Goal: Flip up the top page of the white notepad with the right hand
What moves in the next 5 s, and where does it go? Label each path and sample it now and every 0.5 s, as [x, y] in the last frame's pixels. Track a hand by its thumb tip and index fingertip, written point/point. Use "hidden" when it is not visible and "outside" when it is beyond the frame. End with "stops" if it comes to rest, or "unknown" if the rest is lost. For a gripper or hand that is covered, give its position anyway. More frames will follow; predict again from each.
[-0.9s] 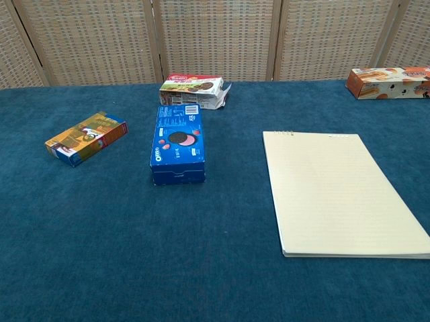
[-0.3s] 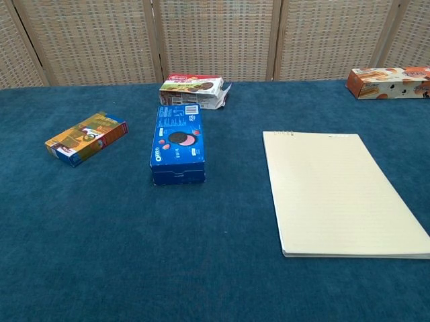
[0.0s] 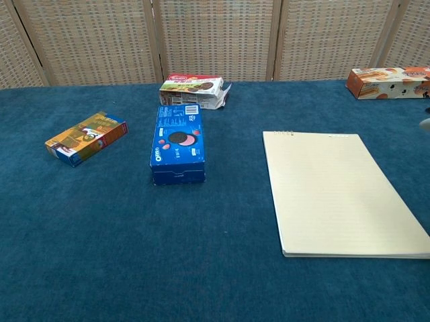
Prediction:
white spiral notepad: [337, 195] [337, 195] [337, 195] [337, 195] [337, 195] [332, 188] [321, 177] [311, 169] [308, 162] [306, 158] [306, 158]
right robot hand: [429, 198]/[419, 125] [402, 242]/[343, 180] [386, 255]/[329, 199] [383, 257]/[327, 202] [381, 257]/[326, 203] [375, 244]/[324, 193] [363, 214]/[320, 167] [340, 198]/[304, 157] [331, 177]/[301, 142] [325, 165]/[312, 151] [327, 161]/[322, 155]

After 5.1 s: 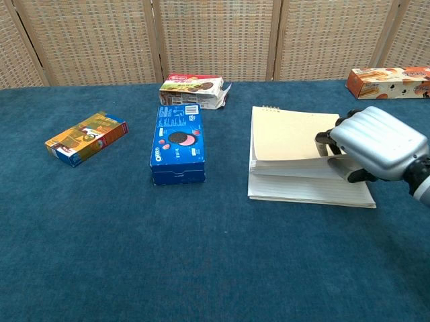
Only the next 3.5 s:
white spiral notepad: [306, 158] [321, 174] [341, 209] [354, 240] [353, 205] [342, 189] [339, 193] [339, 211]
right robot hand: [329, 160]/[324, 155] [351, 173]/[341, 160] [376, 203]/[359, 187] [411, 237]/[396, 225] [380, 110]/[363, 85] [345, 68]/[327, 46] [345, 74]/[311, 21] [417, 40]/[427, 0]

